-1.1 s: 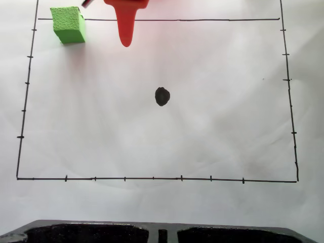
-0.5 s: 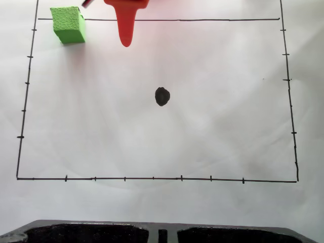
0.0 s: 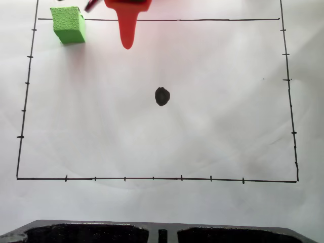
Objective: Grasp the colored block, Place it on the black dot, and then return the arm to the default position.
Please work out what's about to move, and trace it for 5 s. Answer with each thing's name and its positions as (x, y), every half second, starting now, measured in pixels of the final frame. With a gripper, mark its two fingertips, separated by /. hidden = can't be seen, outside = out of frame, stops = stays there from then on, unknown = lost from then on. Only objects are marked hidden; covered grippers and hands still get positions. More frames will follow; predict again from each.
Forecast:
green block: (68, 25) (68, 25) (68, 25) (68, 25) (68, 25) (68, 25) (68, 25) (68, 24) (65, 23) (72, 31) (110, 60)
orange gripper: (128, 48)/(129, 41) (113, 35)/(115, 24) outside (65, 12)/(63, 0) (69, 35)/(61, 0) (76, 47)/(62, 2) (82, 52)/(65, 10) (80, 50)/(65, 14) (72, 39)/(62, 15) (77, 48)/(71, 22) (111, 76)/(109, 49)

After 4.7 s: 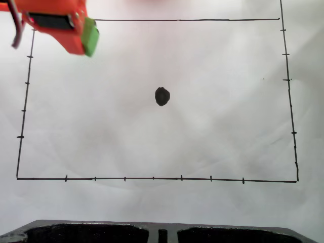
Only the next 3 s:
green block: (79, 36) (130, 76) (153, 87) (162, 92) stops
orange gripper: (81, 53)/(77, 26) (131, 92)/(131, 65) (155, 104)/(152, 76) (161, 93)/(158, 69) (153, 65)/(152, 49) (146, 36)/(146, 28) (130, 32)/(131, 26)

